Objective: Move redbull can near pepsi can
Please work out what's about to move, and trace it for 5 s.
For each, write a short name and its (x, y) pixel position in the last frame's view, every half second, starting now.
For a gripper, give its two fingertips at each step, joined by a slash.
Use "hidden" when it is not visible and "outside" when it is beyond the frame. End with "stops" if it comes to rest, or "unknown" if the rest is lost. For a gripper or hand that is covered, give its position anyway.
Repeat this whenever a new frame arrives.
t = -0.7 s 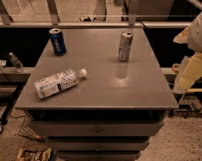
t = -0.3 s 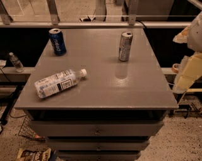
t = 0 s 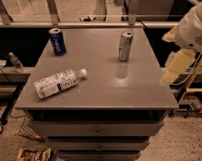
silver Red Bull can: (126, 47) (126, 47) (126, 47) (126, 47) (126, 47) (126, 47) (126, 47) (126, 47) (126, 47) (125, 47) (127, 42)
robot gripper with yellow fingers: (163, 84)/(163, 38) (152, 80)/(154, 39) (148, 73)/(157, 38) (146, 64)/(164, 35) (140, 58)/(160, 34) (132, 54)/(152, 34) (126, 52)/(144, 32) (121, 51)/(136, 31) (120, 50)/(130, 34) (119, 47)/(125, 38) (122, 42)/(126, 35)

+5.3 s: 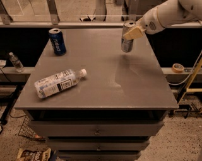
silver Red Bull can: (128, 36) (124, 37) (112, 36) (98, 36) (86, 37) (75, 38) (70, 40) (70, 42) (69, 42) stops
robot gripper with yellow fingers: (123, 37)/(128, 30) (119, 37)/(124, 30) (108, 36)/(112, 30) (93, 36)/(97, 29) (81, 37)/(84, 30) (70, 38)/(73, 31) (65, 40)/(68, 33) (65, 42)/(69, 35) (64, 42)/(68, 35) (62, 46)/(67, 33) (64, 50)/(71, 29)

